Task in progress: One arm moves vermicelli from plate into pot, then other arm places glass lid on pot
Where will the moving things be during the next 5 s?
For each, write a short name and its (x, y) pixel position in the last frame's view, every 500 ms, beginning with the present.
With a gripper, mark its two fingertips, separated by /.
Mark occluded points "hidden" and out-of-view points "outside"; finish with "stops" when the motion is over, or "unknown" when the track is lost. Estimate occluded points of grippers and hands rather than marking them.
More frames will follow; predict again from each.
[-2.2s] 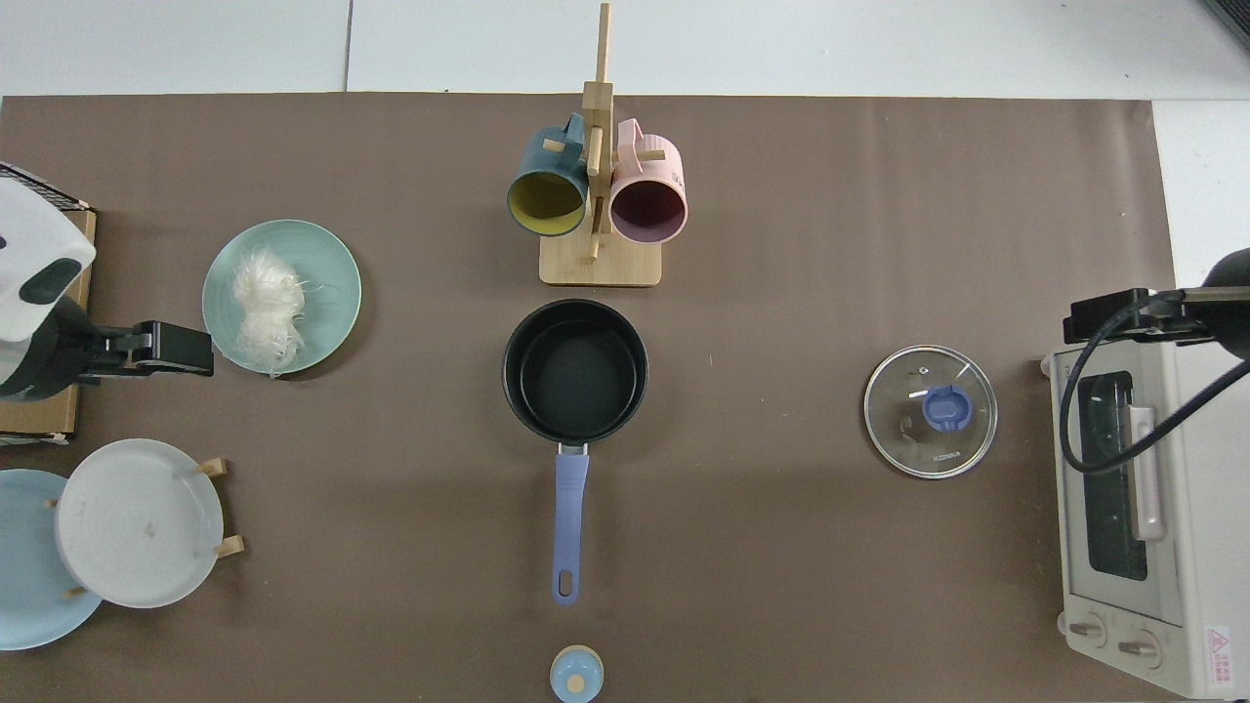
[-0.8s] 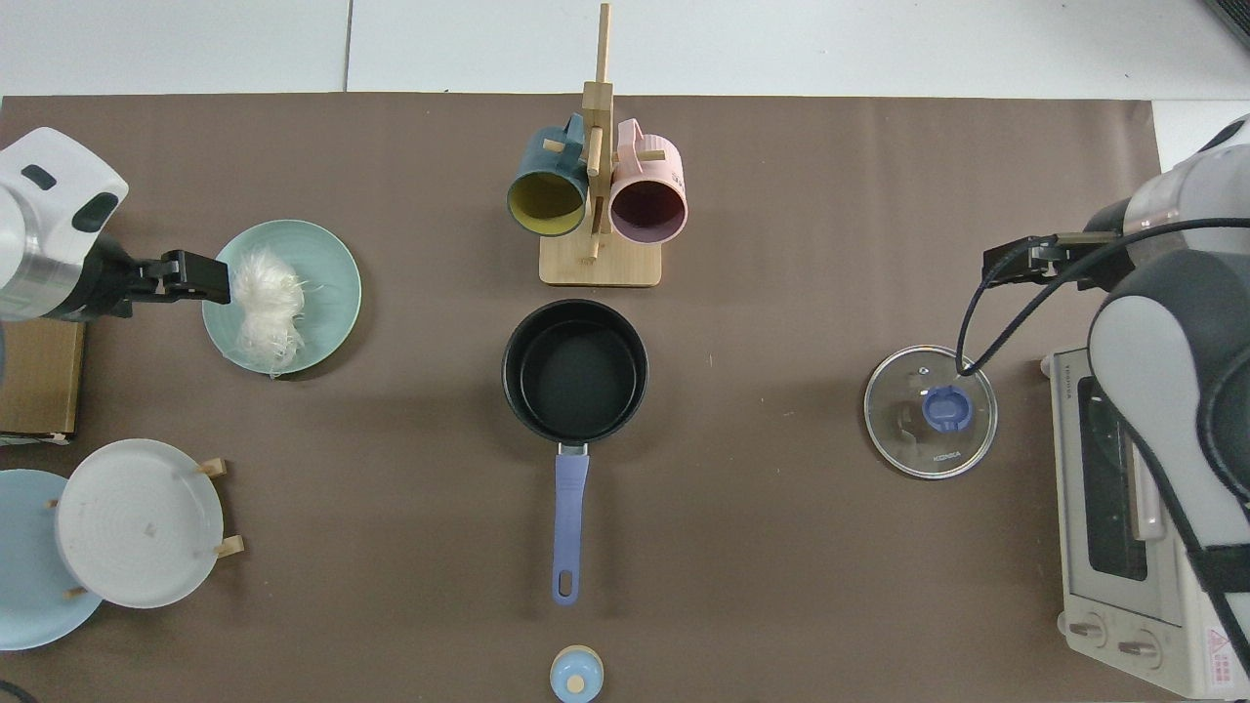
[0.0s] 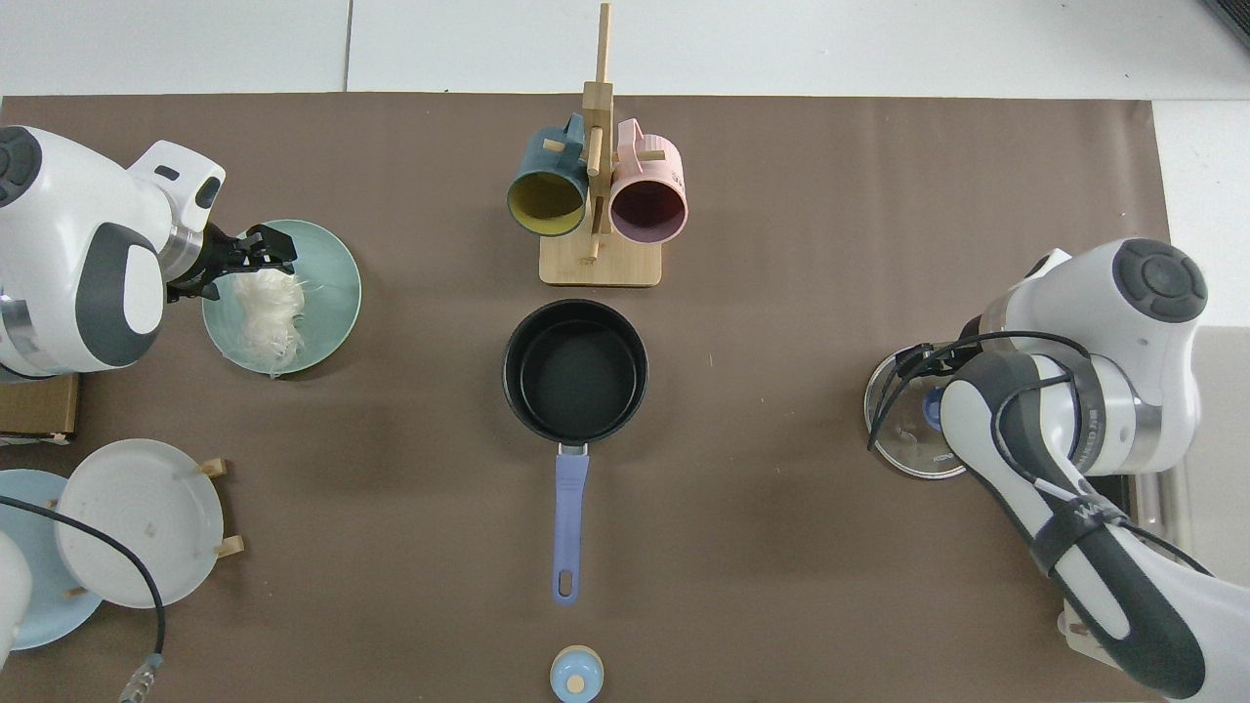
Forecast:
white vermicelli bundle: (269, 309) (269, 312) (271, 320) (320, 324) (384, 332) (522, 380) (571, 388) (577, 384) (573, 383) (572, 372) (572, 363)
glass lid with blue knob: (930, 410) (930, 410) (934, 410) (960, 389) (998, 360) (1046, 375) (1066, 389) (1064, 389) (1051, 395) (974, 402) (849, 412)
robot's left gripper: (287, 268)/(218, 292) (309, 290)/(243, 313) (298, 294)/(259, 309) (288, 268)/(258, 283) (392, 287)/(359, 307) (555, 347)/(521, 360) (586, 344)/(554, 357) (592, 347)/(562, 359) (586, 350)/(558, 361) (567, 318)/(495, 347) (400, 294)/(311, 323)
robot's right gripper: (979, 367)/(909, 371) (966, 406)/(900, 413) (958, 410)/(920, 416) (972, 378)/(938, 384) (1020, 355)/(981, 363) (1076, 369)/(1034, 377) (1092, 385)/(1049, 393) (1088, 386)/(1046, 394) (1076, 390)/(1034, 398) (1017, 397)/(976, 403) (861, 410)/(820, 413)

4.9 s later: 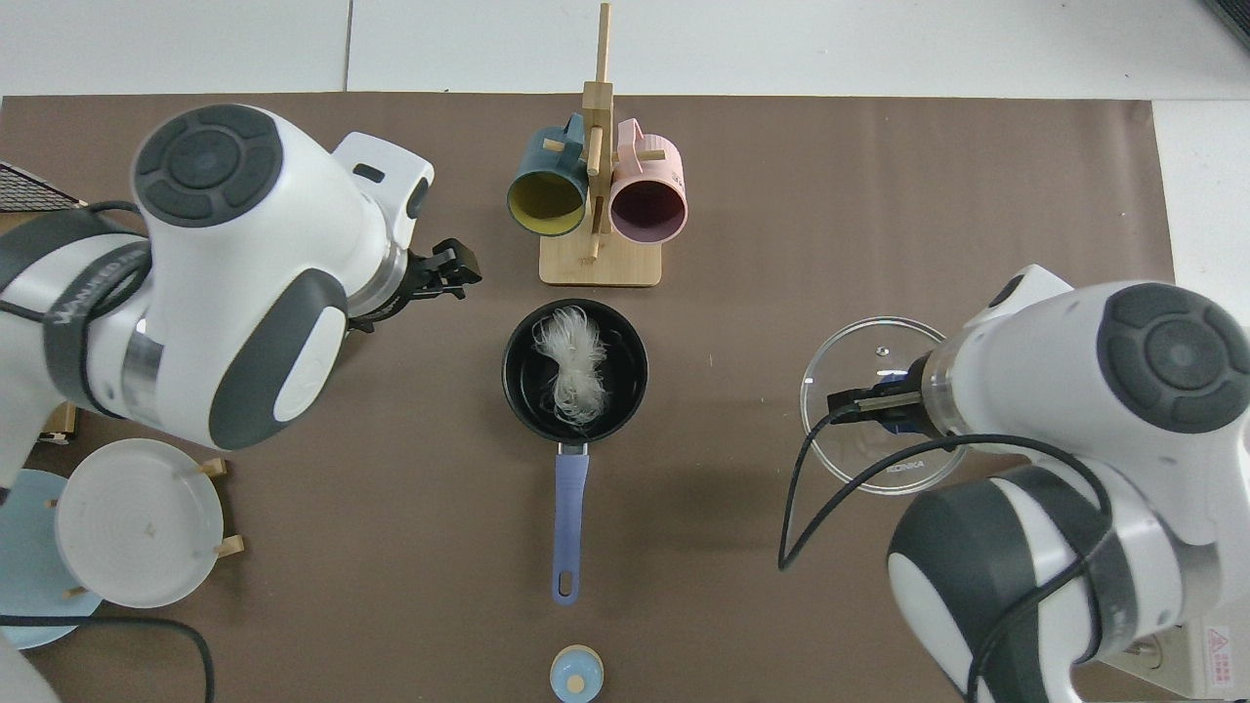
glass lid with blue knob: (891, 406) (733, 427) (612, 412) (579, 374) stops
robot's left gripper: (453, 290)/(370, 322) (273, 320)/(174, 342) (232, 332)/(133, 348) (206, 334)/(107, 345) stops
robot's right gripper: (909, 403)/(868, 407) (754, 427)/(713, 425) (636, 414)/(598, 409) (601, 369)/(566, 364) (592, 373)/(557, 368) (593, 371)/(558, 367) (605, 370)/(549, 362) (617, 364)/(536, 351) (731, 325)/(636, 313) (981, 302)/(887, 293) (1176, 306)/(1076, 308)

